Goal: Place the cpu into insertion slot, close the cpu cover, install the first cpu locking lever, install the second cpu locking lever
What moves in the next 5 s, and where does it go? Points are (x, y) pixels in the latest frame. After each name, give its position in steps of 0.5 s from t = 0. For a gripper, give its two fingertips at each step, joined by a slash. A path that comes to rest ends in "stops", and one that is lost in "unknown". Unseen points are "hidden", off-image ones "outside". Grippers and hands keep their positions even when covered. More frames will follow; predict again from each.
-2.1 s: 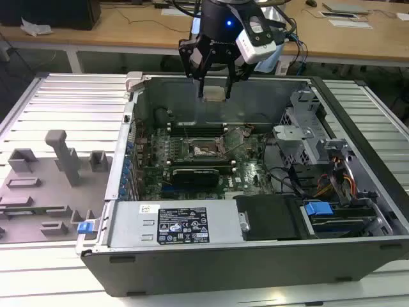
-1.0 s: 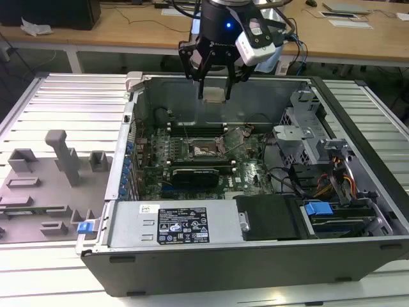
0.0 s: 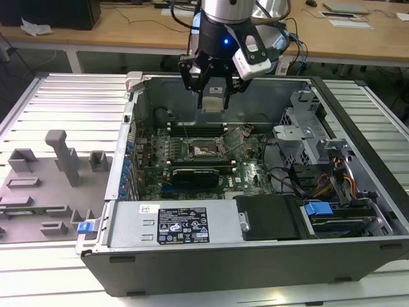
silver square CPU: (213, 104) (212, 111) (212, 116) (212, 118) (212, 119) (212, 119) stops
gripper: (223, 109)/(202, 108) (222, 116)/(201, 115) (222, 119)/(201, 119) (222, 121)/(201, 120) (222, 122)/(202, 120) (223, 123)/(202, 120) (223, 124)/(203, 120) (224, 125)/(204, 119) stops

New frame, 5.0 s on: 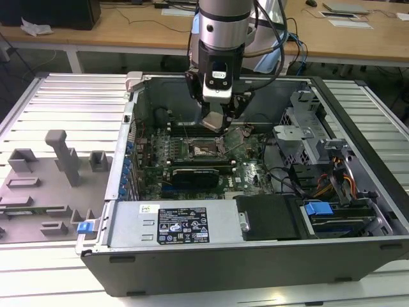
silver square CPU: (214, 122) (214, 122) (215, 122) (215, 123) (215, 124) (215, 125) (216, 126) (216, 127) (216, 132) (215, 136) (215, 138)
gripper: (224, 127)/(207, 119) (224, 128)/(208, 119) (224, 130)/(209, 119) (224, 130)/(211, 119) (224, 131)/(212, 119) (223, 133)/(213, 120) (222, 134)/(215, 120) (221, 136)/(216, 122) (219, 142)/(216, 128) (219, 146)/(216, 132) (218, 147)/(215, 134)

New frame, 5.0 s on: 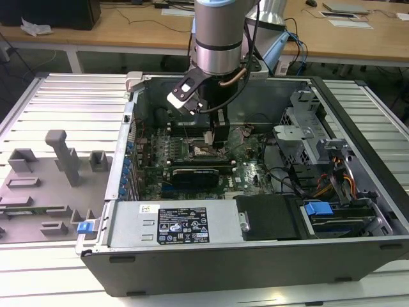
silver square CPU: (215, 138) (212, 138) (210, 139) (208, 140) (206, 143) (205, 145) stops
gripper: (218, 147)/(215, 134) (215, 147)/(212, 133) (213, 147)/(210, 134) (211, 148)/(208, 135) (208, 151)/(206, 138) (207, 153)/(205, 140) stops

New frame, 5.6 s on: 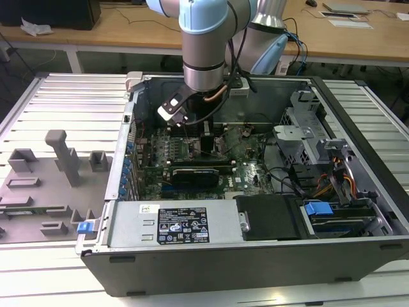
gripper: (206, 156)/(205, 141) (207, 156)/(205, 141) (207, 153)/(205, 139) (207, 152)/(205, 137) (207, 152)/(205, 137) (207, 151)/(205, 138) (206, 146)/(206, 144) (205, 145)/(205, 145) (204, 145)/(204, 145) (207, 143)/(207, 143) (208, 136)/(208, 135)

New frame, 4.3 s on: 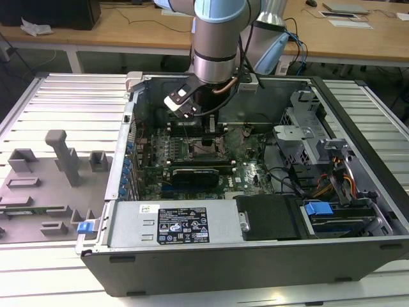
gripper: (207, 145)/(207, 144) (208, 139)/(208, 139) (209, 132)/(209, 132) (209, 130)/(209, 129) (209, 130)/(209, 129) (209, 130)/(209, 129) (209, 130)/(209, 129) (211, 130)/(211, 129) (217, 130)/(217, 129) (220, 129)/(220, 129) (223, 129)/(223, 129)

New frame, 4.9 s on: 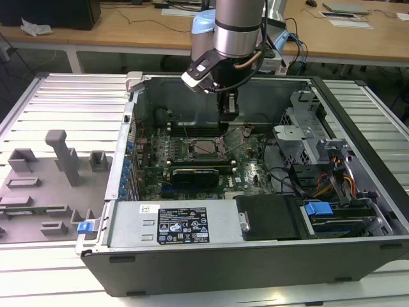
gripper: (222, 129)/(222, 129) (225, 129)/(225, 129) (229, 129)/(229, 129) (235, 129)/(235, 129) (245, 129)/(245, 129) (250, 129)/(250, 129) (251, 130)/(251, 129) (251, 134)/(251, 134) (250, 137)/(250, 137) (248, 137)/(248, 137) (242, 137)/(242, 137)

